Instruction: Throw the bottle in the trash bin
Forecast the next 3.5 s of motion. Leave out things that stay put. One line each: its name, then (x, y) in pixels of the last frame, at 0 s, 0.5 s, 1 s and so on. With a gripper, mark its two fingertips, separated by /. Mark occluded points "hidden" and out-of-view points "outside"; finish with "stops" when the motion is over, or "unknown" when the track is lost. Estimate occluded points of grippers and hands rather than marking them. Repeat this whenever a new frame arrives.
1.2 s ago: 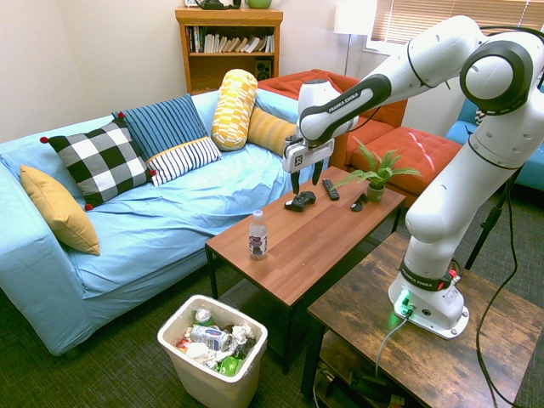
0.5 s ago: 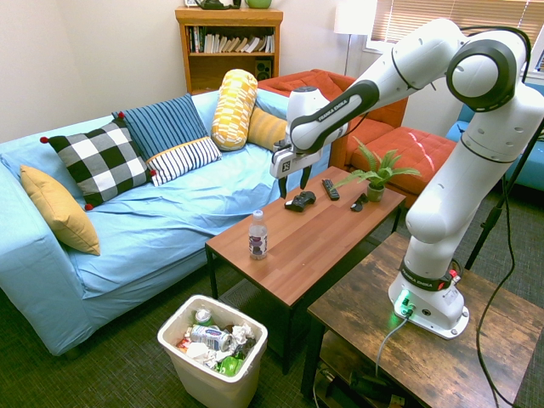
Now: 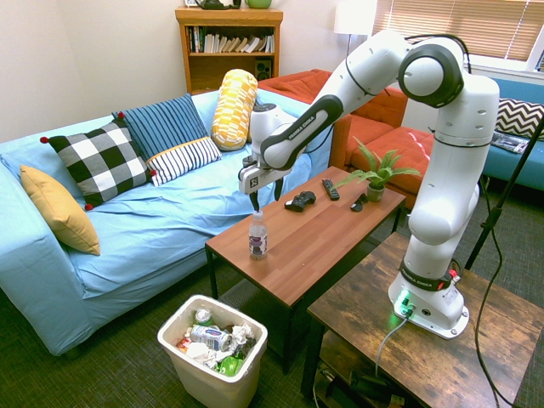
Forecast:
clear plastic water bottle: (258, 236) (258, 236) (258, 236) (255, 235) (248, 230) (231, 255) (222, 278) (219, 288)
robot gripper: (257, 211)/(277, 201) (251, 225)/(270, 213) (250, 228)/(267, 217) (250, 224)/(263, 216) (243, 219)/(253, 213) (224, 244)/(234, 237) (213, 269)/(223, 260) (211, 277)/(222, 267)

